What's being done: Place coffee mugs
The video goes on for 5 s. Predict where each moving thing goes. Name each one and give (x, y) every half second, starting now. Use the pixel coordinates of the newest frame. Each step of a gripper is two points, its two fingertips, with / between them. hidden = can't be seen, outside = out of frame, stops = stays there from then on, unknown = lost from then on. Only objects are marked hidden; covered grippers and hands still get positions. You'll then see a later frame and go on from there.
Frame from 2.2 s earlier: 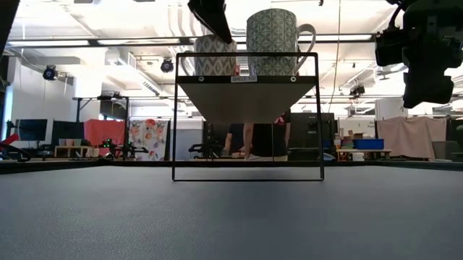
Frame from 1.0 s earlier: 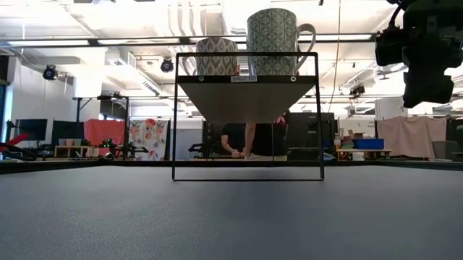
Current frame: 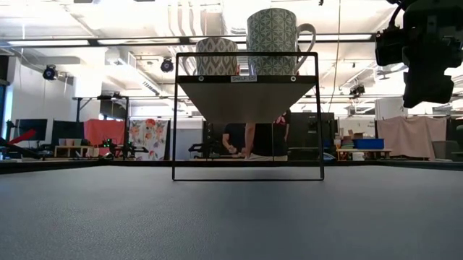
orange floral-patterned mug: hidden hidden hidden hidden (105, 63) (133, 51) (162, 39) (184, 36) (200, 39) (202, 41) (204, 42)
robot's left gripper: outside outside outside (28, 35)/(28, 35) (108, 35)/(108, 35) (134, 36)/(134, 36) (160, 3)/(160, 3) (181, 6)/(181, 5) (196, 6)/(196, 5) (197, 11)/(197, 11) (198, 14)/(198, 13)

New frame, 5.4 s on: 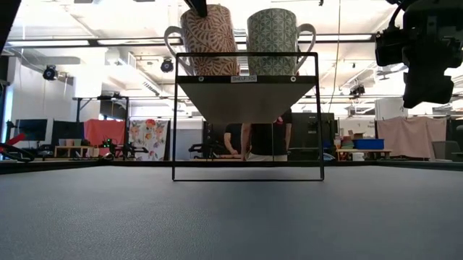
robot's left gripper: (201, 14)/(201, 12) outside outside (142, 14)/(142, 12) (136, 36)/(135, 33) (134, 49)/(133, 46) (132, 55)/(131, 52) (133, 62)/(132, 59) (121, 71)/(121, 68) (117, 62)/(116, 59) (117, 64)/(116, 61)

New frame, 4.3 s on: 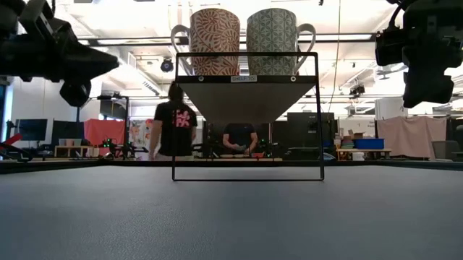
robot's right gripper: (408, 109)/(409, 113) (408, 109)/(409, 113) (411, 115)/(412, 119) (390, 107)/(390, 110) (347, 29)/(346, 35) (360, 29)/(357, 35) stops

